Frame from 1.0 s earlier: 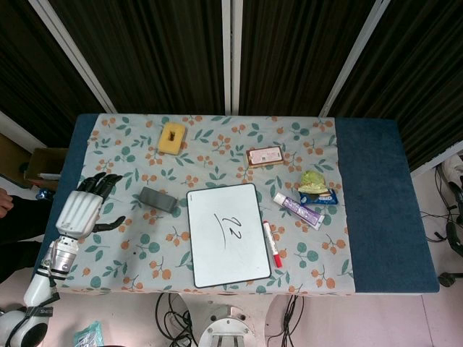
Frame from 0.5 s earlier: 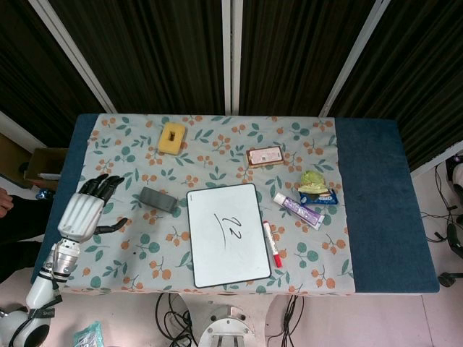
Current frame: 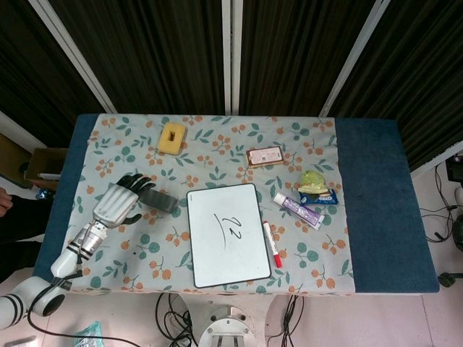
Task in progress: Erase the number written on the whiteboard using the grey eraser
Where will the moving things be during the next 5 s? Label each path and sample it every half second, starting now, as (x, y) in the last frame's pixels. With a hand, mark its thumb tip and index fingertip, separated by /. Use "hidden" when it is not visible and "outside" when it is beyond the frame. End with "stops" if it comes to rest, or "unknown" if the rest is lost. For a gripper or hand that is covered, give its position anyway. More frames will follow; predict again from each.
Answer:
grey eraser: (158, 200) (158, 200) (158, 200) (158, 200) (178, 205) (208, 243) (220, 252) (226, 239) (220, 213) (217, 206) (233, 223)
five-fingered robot hand: (140, 215)/(155, 185) (156, 213)/(171, 187) (154, 211)/(165, 190) (156, 210)/(164, 191) (176, 214)/(182, 195) (203, 252)/(216, 233) (215, 261)/(228, 243) (222, 248)/(234, 231) (217, 221)/(227, 204) (215, 215)/(223, 197) (229, 233)/(239, 215)

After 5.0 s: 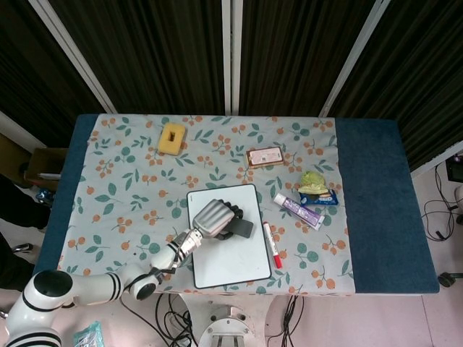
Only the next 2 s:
grey eraser: (234, 225) (229, 247) (183, 200) (159, 191) (152, 191)
five-fingered robot hand: (231, 234)/(241, 217) (224, 256)/(238, 239) (181, 210)/(187, 191) (159, 201)/(162, 182) (150, 201)/(157, 170)

